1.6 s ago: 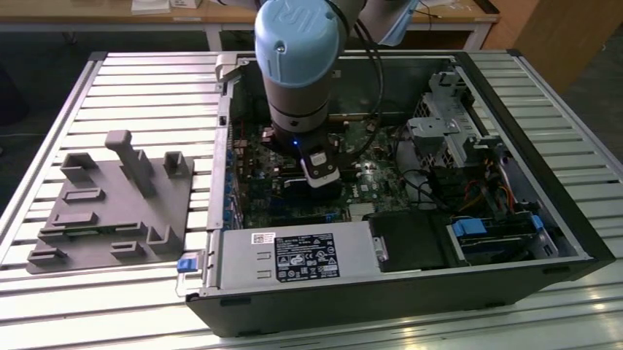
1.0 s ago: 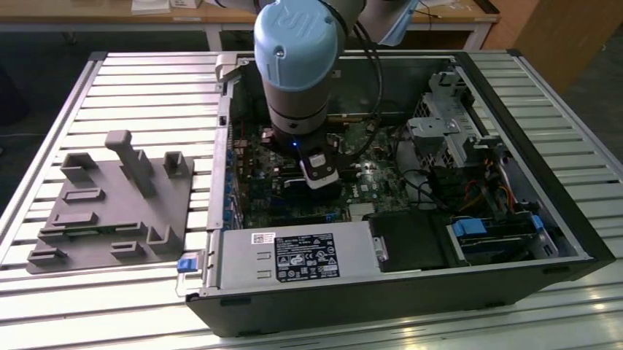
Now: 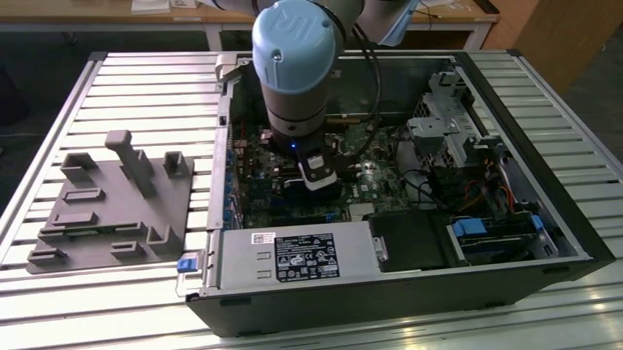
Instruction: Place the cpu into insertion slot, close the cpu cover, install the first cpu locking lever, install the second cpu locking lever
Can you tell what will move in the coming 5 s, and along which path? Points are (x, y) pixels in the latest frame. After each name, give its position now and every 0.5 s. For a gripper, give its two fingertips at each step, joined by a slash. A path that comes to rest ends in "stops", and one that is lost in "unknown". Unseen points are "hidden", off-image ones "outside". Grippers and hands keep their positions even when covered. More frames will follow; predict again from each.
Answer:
gripper: (301, 165)/(300, 164) (300, 165)/(300, 165) (300, 164)/(300, 164) (300, 160)/(300, 160) (301, 155)/(300, 155) (301, 152)/(301, 152) (302, 156)/(302, 156) (308, 155)/(308, 155) (316, 155)/(315, 155) (321, 154)/(321, 154) (322, 151)/(322, 151)

